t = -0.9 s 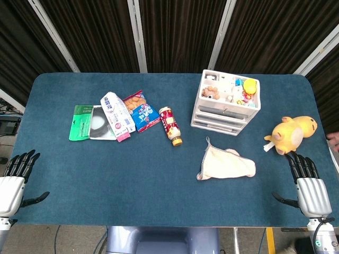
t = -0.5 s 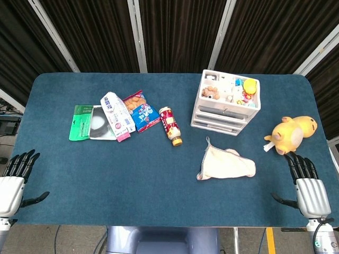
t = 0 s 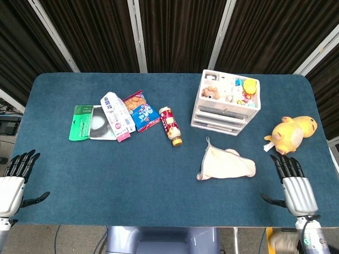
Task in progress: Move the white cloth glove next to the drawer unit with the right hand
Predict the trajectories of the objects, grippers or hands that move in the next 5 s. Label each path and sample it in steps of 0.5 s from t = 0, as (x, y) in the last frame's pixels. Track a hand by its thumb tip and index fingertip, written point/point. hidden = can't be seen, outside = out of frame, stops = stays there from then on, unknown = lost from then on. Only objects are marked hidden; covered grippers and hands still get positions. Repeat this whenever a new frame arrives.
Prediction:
white cloth glove: (224, 164) (224, 164) (224, 164) (224, 164) (225, 174) (223, 171) (224, 161) (226, 146) (227, 137) stops
right robot hand: (261, 195)/(271, 155) (229, 187)/(232, 153) (222, 184)/(224, 154) (218, 182)/(218, 155) (218, 180)/(217, 161) (221, 175)/(218, 158) (226, 166)/(222, 149) (231, 151)/(227, 135) (232, 142)/(228, 125) stops

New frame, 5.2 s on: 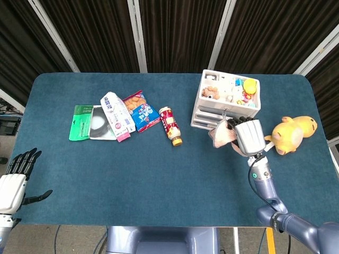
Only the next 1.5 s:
white cloth glove: (227, 136) (225, 139) (221, 142) (216, 143)
right robot hand: (231, 141)/(227, 124) (229, 144)/(224, 125) (230, 153)/(226, 126) (235, 161)/(232, 130)

